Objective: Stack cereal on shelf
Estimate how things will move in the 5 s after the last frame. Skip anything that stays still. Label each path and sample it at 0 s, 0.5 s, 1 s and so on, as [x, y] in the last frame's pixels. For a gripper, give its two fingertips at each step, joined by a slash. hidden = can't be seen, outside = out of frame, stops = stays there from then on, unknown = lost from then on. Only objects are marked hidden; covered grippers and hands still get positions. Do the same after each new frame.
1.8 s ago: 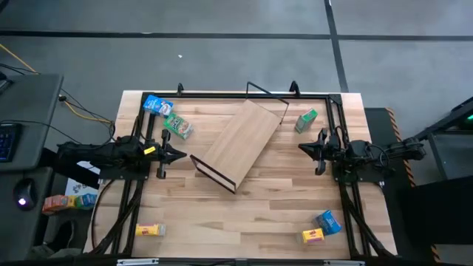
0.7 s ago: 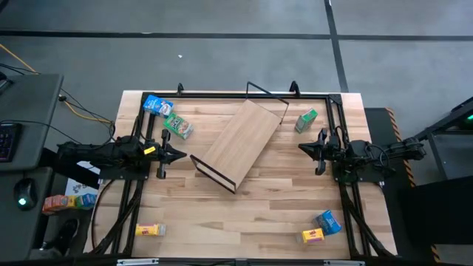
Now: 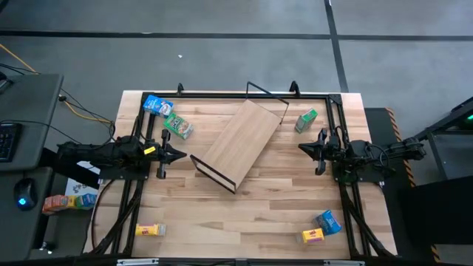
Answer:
robot's left gripper: [187, 155]/[187, 155] [187, 155]/[187, 155] [187, 155]/[187, 155] [187, 155]/[187, 155] [187, 155]/[187, 155] [187, 155]/[187, 155] [183, 150]/[183, 150] [182, 132]/[183, 136] [181, 113]/[187, 118] [180, 122]/[186, 126] [184, 126]/[184, 126]

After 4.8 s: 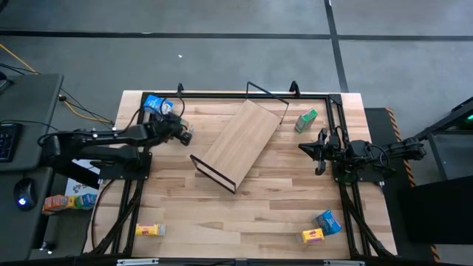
green cereal box: [178, 126] [179, 128] [180, 138] [177, 140] [175, 142] [173, 143] [173, 143] [175, 143] [179, 146] stops
robot's left gripper: [183, 126]/[183, 126] [188, 126]/[188, 126] [185, 140]/[185, 140] [177, 134]/[177, 134] [170, 135]/[170, 135] [169, 139]/[169, 139] [172, 144]/[172, 144] [178, 144]/[178, 144] [180, 151]/[180, 151] [185, 141]/[185, 141] [180, 136]/[180, 136]

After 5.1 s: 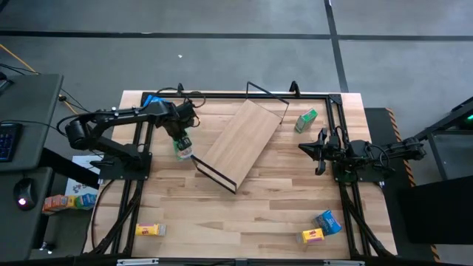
green cereal box: [183, 146] [183, 146] [183, 146] [185, 142] [190, 136] [194, 133] [195, 133] [195, 133] [197, 135] [196, 137] [193, 138]
robot's left gripper: [182, 137]/[182, 137] [183, 142]/[183, 142] [182, 142]/[182, 142] [184, 138]/[184, 138] [199, 126]/[199, 126] [196, 117]/[196, 117] [193, 136]/[193, 136] [191, 138]/[191, 138] [190, 139]/[190, 139] [190, 144]/[190, 144] [187, 147]/[187, 147]

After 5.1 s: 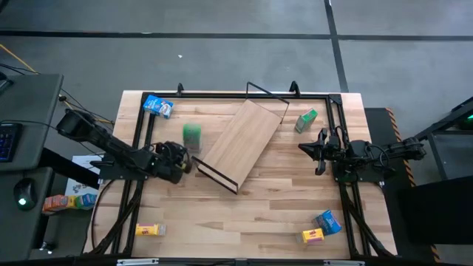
robot's left gripper: [186, 150]/[186, 150] [185, 153]/[185, 153] [188, 150]/[188, 150] [188, 148]/[188, 148] [188, 148]/[188, 148] [188, 155]/[188, 157] [182, 135]/[186, 145] [195, 124]/[196, 136] [192, 105]/[197, 117] [195, 111]/[198, 125] [194, 109]/[200, 123]

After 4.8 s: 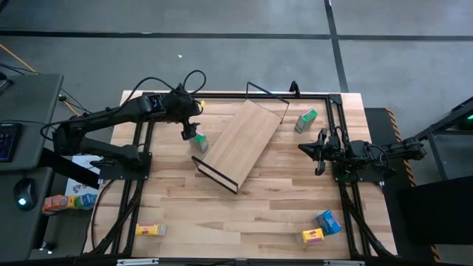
robot's left gripper: [194, 108]/[199, 123] [205, 119]/[203, 135] [206, 121]/[204, 136] [205, 122]/[204, 137] [202, 127]/[199, 142] [202, 129]/[198, 144] [202, 129]/[198, 143] [202, 132]/[198, 146] [201, 133]/[197, 146] [201, 128]/[198, 138] [203, 126]/[201, 134]

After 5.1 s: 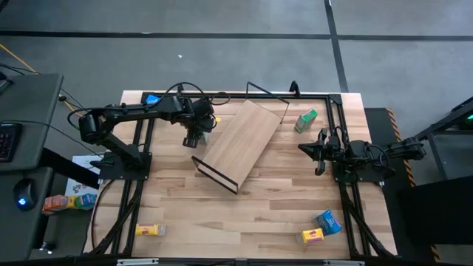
green cereal box: [200, 133] [214, 98] [245, 99] [243, 108] [244, 109] [246, 107] [253, 106] [254, 106] [254, 106] [254, 106] [250, 105]
robot's left gripper: [202, 126]/[201, 134] [211, 92]/[213, 100] [238, 88]/[243, 94] [240, 97]/[245, 102] [241, 99]/[246, 104] [242, 96]/[248, 103] [246, 99]/[251, 106] [246, 102]/[251, 109] [245, 103]/[251, 109] [246, 103]/[251, 108] [242, 102]/[245, 105]

